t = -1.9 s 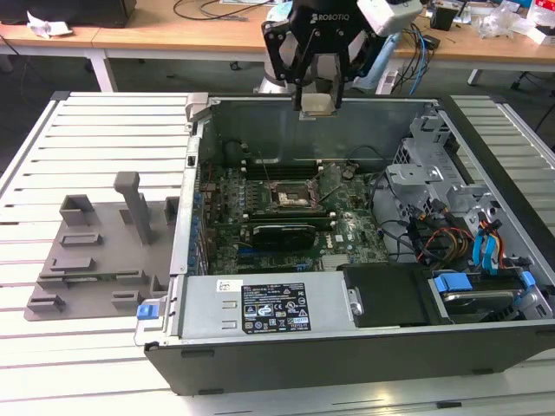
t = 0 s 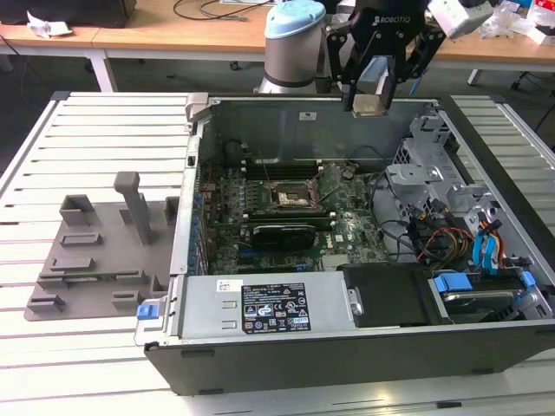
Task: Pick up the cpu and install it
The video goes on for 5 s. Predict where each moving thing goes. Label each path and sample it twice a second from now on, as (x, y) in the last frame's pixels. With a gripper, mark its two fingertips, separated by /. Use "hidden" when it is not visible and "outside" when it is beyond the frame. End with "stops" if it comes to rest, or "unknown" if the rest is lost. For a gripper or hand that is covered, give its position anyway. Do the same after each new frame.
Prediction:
silver square CPU: (369, 106) (365, 107) (362, 109) (359, 112) (357, 118) (357, 121) (355, 124) (355, 127) (354, 128) (354, 130) (353, 132)
gripper: (380, 110)/(348, 112) (380, 110)/(348, 112) (375, 113)/(343, 115) (370, 118)/(338, 120) (369, 122)/(337, 125) (368, 125)/(337, 128) (367, 129)/(336, 131) (366, 130)/(336, 133) (366, 132)/(335, 135) (365, 134)/(335, 136) (364, 137)/(334, 139)

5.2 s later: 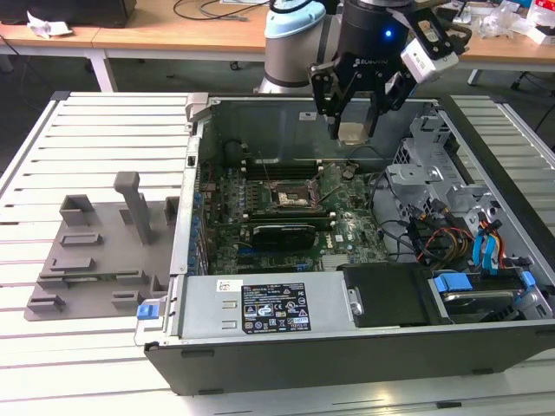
silver square CPU: (353, 133) (349, 138) (344, 141) (337, 144) (329, 148) (321, 152) (314, 156) (310, 158) stops
gripper: (364, 138)/(334, 140) (362, 142)/(333, 144) (356, 144)/(327, 147) (350, 147)/(321, 149) (341, 150)/(313, 151) (329, 155)/(301, 156) (323, 161)/(295, 162) stops

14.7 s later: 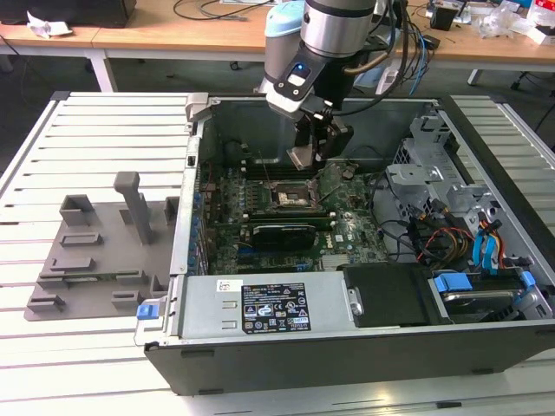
silver square CPU: (304, 157) (304, 156) (304, 156) (304, 156) (304, 156) (304, 156) (304, 158) (303, 161) (303, 164) (302, 167) (300, 171)
gripper: (315, 170)/(302, 152) (314, 170)/(302, 152) (314, 170)/(303, 151) (314, 170)/(303, 151) (313, 170)/(304, 151) (313, 170)/(304, 151) (312, 170)/(305, 151) (311, 177)/(304, 158) (310, 180)/(304, 161) (309, 183)/(303, 164) (307, 186)/(302, 166)

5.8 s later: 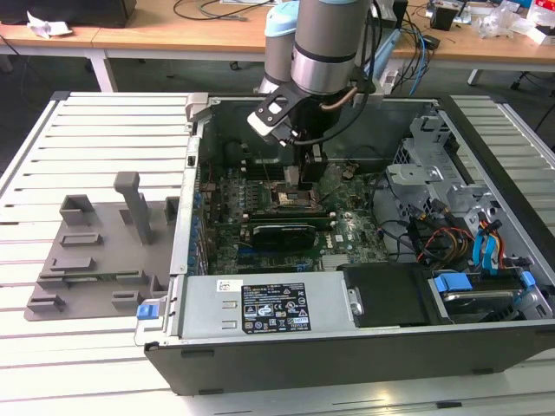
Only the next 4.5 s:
silver square CPU: (298, 176) (297, 180) (295, 185) (294, 190) (294, 192) stops
gripper: (303, 190)/(299, 171) (302, 194)/(298, 175) (300, 199)/(296, 180) (298, 204)/(294, 185) (297, 205)/(293, 186) stops

